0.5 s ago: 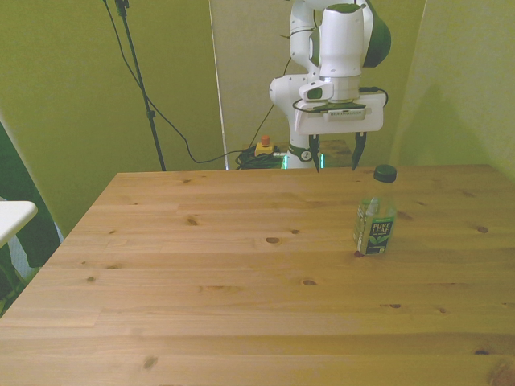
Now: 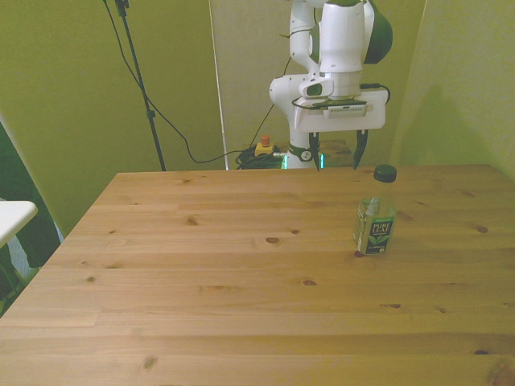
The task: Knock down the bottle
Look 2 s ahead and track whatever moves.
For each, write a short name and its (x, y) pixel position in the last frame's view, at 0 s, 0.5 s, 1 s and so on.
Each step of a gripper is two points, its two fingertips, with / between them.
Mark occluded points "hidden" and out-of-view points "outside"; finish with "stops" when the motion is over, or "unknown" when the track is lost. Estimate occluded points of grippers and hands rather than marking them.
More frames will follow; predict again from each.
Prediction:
gripper: (321, 165)/(354, 163) (351, 166)/(379, 165) (375, 166)/(385, 166) (377, 166)/(378, 166) (382, 180)/(382, 180)

